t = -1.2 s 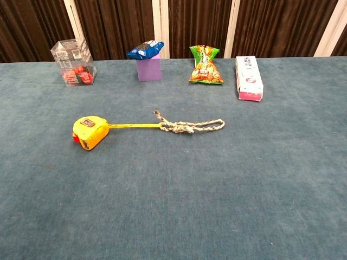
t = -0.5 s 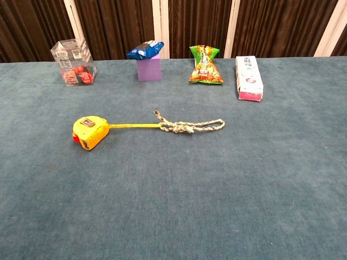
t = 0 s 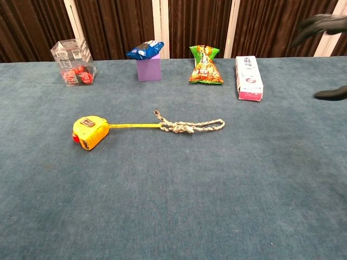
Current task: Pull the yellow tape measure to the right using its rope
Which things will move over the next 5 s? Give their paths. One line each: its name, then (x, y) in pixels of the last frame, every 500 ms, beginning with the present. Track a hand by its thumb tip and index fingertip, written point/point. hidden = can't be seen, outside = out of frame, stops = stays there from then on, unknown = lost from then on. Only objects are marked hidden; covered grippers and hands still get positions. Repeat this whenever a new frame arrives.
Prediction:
yellow tape measure: (91, 132) (91, 132) (91, 132) (91, 132) (91, 132) (91, 132) (91, 132) (93, 132) (110, 131) (156, 130) (215, 128)
knotted beige rope: (188, 126) (188, 126) (188, 126) (188, 126) (188, 126) (188, 126) (187, 126) (190, 121) (208, 107) (254, 91) (307, 80)
five-fingered robot hand: (315, 96)/(292, 45) (239, 121)/(229, 97) (218, 131)/(216, 117) (215, 131)/(214, 122) (213, 131)/(213, 125) (212, 132)/(213, 126) (211, 131)/(213, 127) (216, 123)/(219, 118) (238, 104)/(241, 98) (284, 80)/(288, 75) (319, 65)/(324, 60)

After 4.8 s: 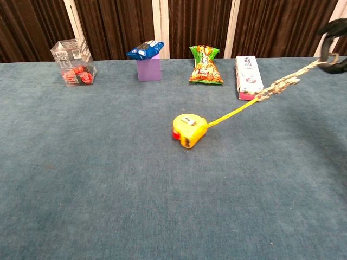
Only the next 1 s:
yellow tape measure: (190, 129) (252, 127) (296, 125)
knotted beige rope: (290, 80) (332, 81) hidden

